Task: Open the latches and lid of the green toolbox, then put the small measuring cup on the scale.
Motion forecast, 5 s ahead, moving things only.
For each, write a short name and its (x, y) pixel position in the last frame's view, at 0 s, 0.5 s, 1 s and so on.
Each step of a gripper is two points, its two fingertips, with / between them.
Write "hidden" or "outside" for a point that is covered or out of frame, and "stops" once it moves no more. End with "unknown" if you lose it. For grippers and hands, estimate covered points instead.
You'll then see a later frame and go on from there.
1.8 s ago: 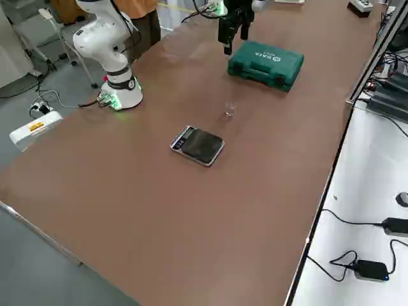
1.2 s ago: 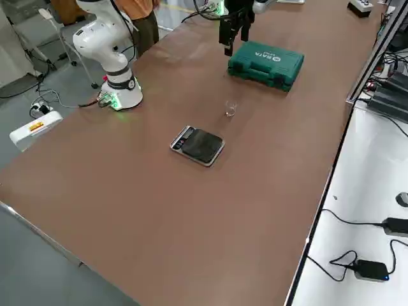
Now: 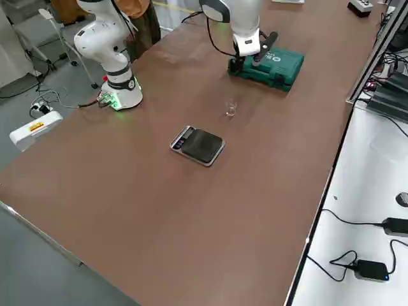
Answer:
left gripper: (234, 74)/(246, 61) (240, 72)/(251, 59) (246, 70)/(255, 58) (251, 69)/(259, 57) (252, 69)/(260, 56) (254, 68)/(261, 56) (255, 69)/(262, 57) (256, 70)/(262, 59) (257, 71)/(263, 61) (258, 71)/(263, 62) (259, 68)/(264, 59)
right gripper: outside outside outside (292, 22)/(317, 2) (287, 26)/(312, 4) (283, 29)/(308, 7) (282, 29)/(307, 8) (283, 28)/(309, 7) (285, 27)/(310, 7) stops

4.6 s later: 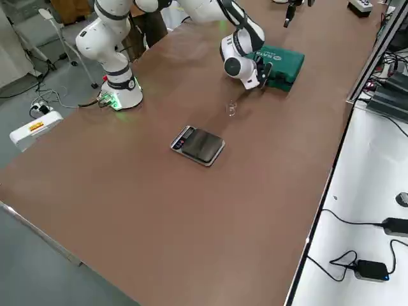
green toolbox: (266, 66) (267, 65) (268, 65) (268, 65) (269, 64) (269, 62) (270, 59) (271, 56) (273, 52) (274, 50) (274, 48)
left gripper: (258, 71)/(263, 62) (259, 67)/(265, 58) (260, 63)/(266, 53) (261, 59)/(267, 48) (264, 52)/(270, 42) (267, 46)/(272, 35) (270, 38)/(275, 27) (272, 31)/(277, 20) (274, 24)/(279, 13) (275, 18)/(280, 8) (274, 12)/(279, 3)

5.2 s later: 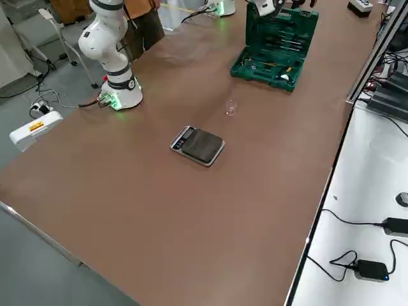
left gripper: (274, 10)/(279, 1) (275, 9)/(280, 1) (275, 9)/(280, 1) (273, 19)/(281, 8) (271, 29)/(282, 16) (256, 35)/(269, 21) (238, 40)/(254, 26) (224, 47)/(242, 33) (230, 61)/(245, 48) (236, 75)/(248, 62) (235, 89)/(246, 78)
right gripper: (290, 25)/(312, 7) (290, 25)/(312, 7) (291, 25)/(312, 8) (292, 24)/(313, 7) (294, 23)/(314, 6) (295, 21)/(315, 5) (297, 18)/(316, 3) (298, 16)/(317, 2) (298, 17)/(317, 4) (299, 18)/(317, 5) (299, 20)/(318, 7)

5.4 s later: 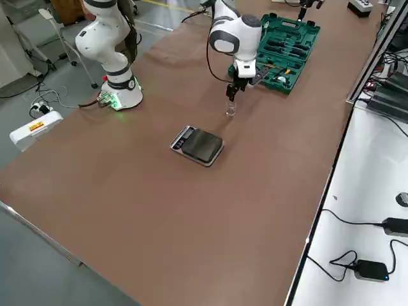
small clear measuring cup: (231, 108) (231, 108) (231, 108) (231, 108) (231, 108) (231, 108) (231, 108) (228, 110) (221, 113) (213, 116) (209, 126)
left gripper: (231, 101)/(242, 90) (231, 103)/(240, 94) (231, 105)/(239, 97) (231, 106)/(238, 100) (232, 106)/(236, 102) (232, 106)/(236, 103) (233, 106)/(235, 104) (230, 107)/(232, 105) (222, 110)/(225, 107) (214, 112)/(217, 110) (209, 122)/(212, 119)
right gripper: (298, 23)/(318, 8) (297, 26)/(317, 11) (297, 29)/(317, 13) (296, 30)/(317, 13) (295, 32)/(317, 14) outside outside outside outside outside outside

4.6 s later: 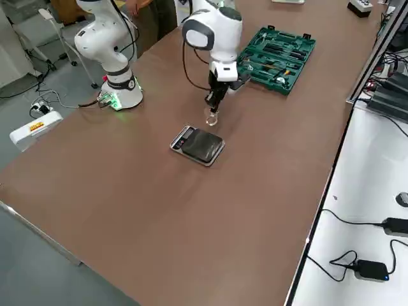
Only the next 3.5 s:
small clear measuring cup: (212, 117) (208, 128) (204, 140) stops
left gripper: (213, 113)/(215, 110) (208, 124)/(211, 121) (203, 135)/(206, 133) (202, 137)/(206, 131) (200, 138)/(207, 130) (205, 125)/(214, 115) (213, 109)/(223, 97) (220, 92)/(232, 78)

